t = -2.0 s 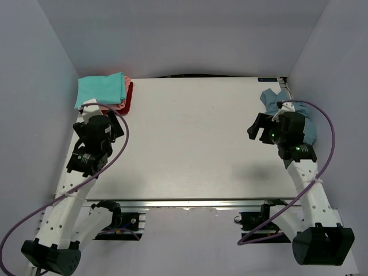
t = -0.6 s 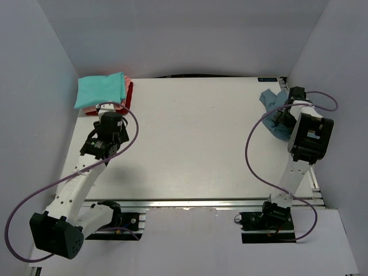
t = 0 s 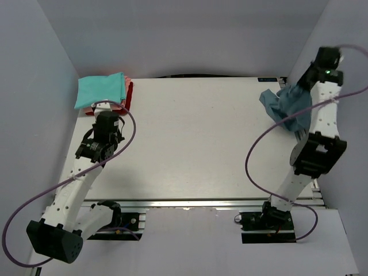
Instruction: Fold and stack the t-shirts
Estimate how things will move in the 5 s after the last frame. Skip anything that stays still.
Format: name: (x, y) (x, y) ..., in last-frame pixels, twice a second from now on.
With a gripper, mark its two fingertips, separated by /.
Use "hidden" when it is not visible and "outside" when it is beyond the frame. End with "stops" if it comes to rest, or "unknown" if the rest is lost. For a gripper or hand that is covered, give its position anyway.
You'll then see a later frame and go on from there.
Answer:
slate blue t-shirt: (289, 108) (257, 92) (201, 127) (201, 135) (201, 139) (201, 139) (201, 139) (201, 139) (201, 138) (202, 138) (201, 134)
robot's left gripper: (112, 134)/(114, 133) (112, 134)/(112, 134) (112, 135)/(112, 135) (108, 138)/(119, 134) (134, 148)/(143, 145) (145, 142)/(152, 140) (136, 149)/(144, 146) (131, 151)/(138, 147) (120, 152)/(128, 146) (117, 153)/(126, 147) (130, 147)/(138, 141)
robot's right gripper: (302, 88)/(302, 88) (253, 42)/(253, 42) (190, 78)/(190, 78) (188, 99)/(206, 95) (206, 120)/(225, 117) (193, 98)/(211, 96) (196, 113)/(209, 105) (182, 125)/(187, 121) (168, 133)/(178, 122) (174, 127)/(177, 123) (176, 103)/(176, 103)

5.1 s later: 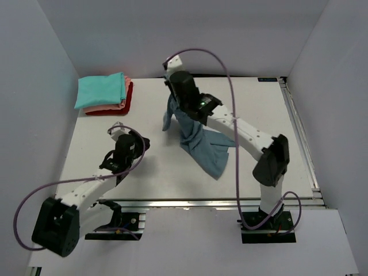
slate blue t-shirt: (200, 133) (203, 130) (204, 129) (205, 128) (205, 124) (203, 101) (207, 105) (205, 113) (175, 130) (162, 136) (161, 137)
robot's left gripper: (141, 145)/(148, 140) (186, 145)/(192, 140) (198, 167)/(209, 162) (213, 170)/(224, 166) (198, 164)/(198, 164) (124, 101)/(124, 101) (108, 99)/(108, 99) (101, 101)/(101, 101) (109, 104)/(109, 104) (128, 126)/(135, 125) (118, 123)/(131, 120)
robot's right gripper: (179, 85)/(179, 85) (197, 67)/(197, 67) (205, 63)/(205, 63) (204, 64)/(204, 64) (212, 67)/(212, 67) (270, 60)/(270, 60) (286, 90)/(286, 90) (284, 96)/(284, 96) (285, 100)/(294, 110) (266, 112)/(275, 120) (226, 127)/(236, 131)

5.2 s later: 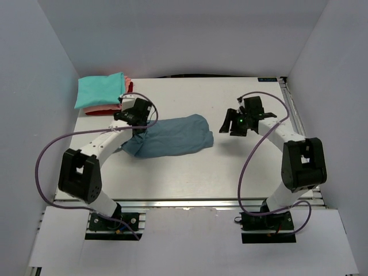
slate blue t-shirt: (160, 137) (159, 137) (159, 137) (159, 137) (170, 130) (180, 127) (186, 148) (194, 147) (198, 137) stops
robot's left gripper: (120, 131)/(132, 128) (133, 138)/(145, 134) (138, 141)/(147, 138) (141, 138)/(141, 138) (128, 120)/(128, 120) (81, 96)/(81, 96) (42, 114)/(42, 114) (101, 89)/(101, 89) (123, 91)/(125, 91) (116, 98)/(130, 94) (118, 155)/(132, 149)
robot's right gripper: (221, 131)/(231, 134) (217, 134)/(227, 136) (216, 134)/(226, 136) (210, 138)/(219, 139) (214, 133)/(214, 133) (264, 93)/(264, 93) (325, 120)/(325, 120) (276, 107)/(276, 107) (249, 94)/(250, 95) (249, 90)/(265, 95) (248, 157)/(264, 164)

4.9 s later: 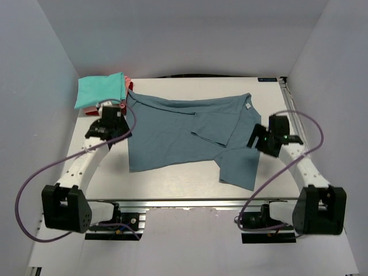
slate blue t-shirt: (197, 135) (197, 135) (197, 135) (197, 135) (197, 135) (197, 135) (198, 130) (200, 119) (199, 132) (191, 130) (196, 79)
robot's left gripper: (113, 140)/(127, 134) (125, 171)/(138, 165) (126, 173)/(139, 166) (125, 174)/(138, 167) (126, 172)/(135, 167) (134, 167)/(134, 167) (129, 137)/(129, 137) (103, 64)/(103, 64) (106, 70)/(106, 70) (126, 71)/(126, 71) (112, 45)/(112, 45)
robot's right gripper: (249, 145)/(264, 152) (250, 164)/(266, 172) (245, 175)/(261, 185) (240, 178)/(257, 187) (246, 183)/(246, 183) (246, 183)/(246, 183) (243, 157)/(243, 157) (291, 83)/(291, 83) (282, 64)/(282, 64) (255, 56)/(255, 56) (285, 29)/(285, 29)

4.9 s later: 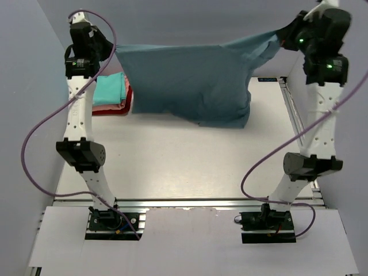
slate blue t-shirt: (194, 79) (203, 81) (198, 110) (197, 117) (196, 80) (204, 89) (205, 118) (205, 123) (205, 131) (204, 133) (204, 134)
robot's left gripper: (113, 45)/(113, 45) (102, 45)/(102, 45) (76, 37)/(76, 37) (121, 69)/(121, 69) (113, 28)/(113, 28) (132, 116)/(132, 116) (143, 152)/(143, 152) (131, 152)/(131, 152) (130, 157)/(130, 157) (128, 160)/(128, 160) (128, 162)/(128, 162)
robot's right gripper: (279, 31)/(279, 31) (300, 32)/(300, 32) (317, 34)/(317, 34) (261, 49)/(261, 49) (289, 15)/(289, 15) (255, 115)/(255, 115) (263, 139)/(263, 139) (260, 154)/(260, 154) (255, 186)/(255, 186) (256, 184)/(256, 184) (256, 190)/(256, 190)

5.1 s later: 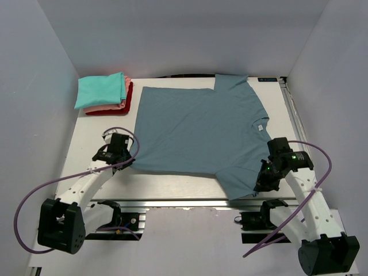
slate blue t-shirt: (204, 134) (204, 134) (204, 133) (204, 126) (204, 121) (204, 119) stops
robot's left gripper: (128, 162)/(128, 162) (128, 162)/(128, 162) (129, 157)/(129, 157) (130, 137)/(130, 137) (132, 133)/(132, 133) (133, 128)/(133, 128) (134, 129)/(134, 129) (134, 129)/(134, 129) (135, 122)/(135, 122) (132, 122)/(140, 119) (117, 121)/(131, 114)
robot's right gripper: (256, 190)/(256, 190) (256, 189)/(256, 189) (257, 177)/(257, 177) (254, 156)/(254, 156) (254, 139)/(254, 139) (256, 129)/(256, 129) (254, 121)/(254, 121) (251, 116)/(251, 116) (250, 113)/(250, 113) (251, 111)/(251, 111) (253, 94)/(265, 99)

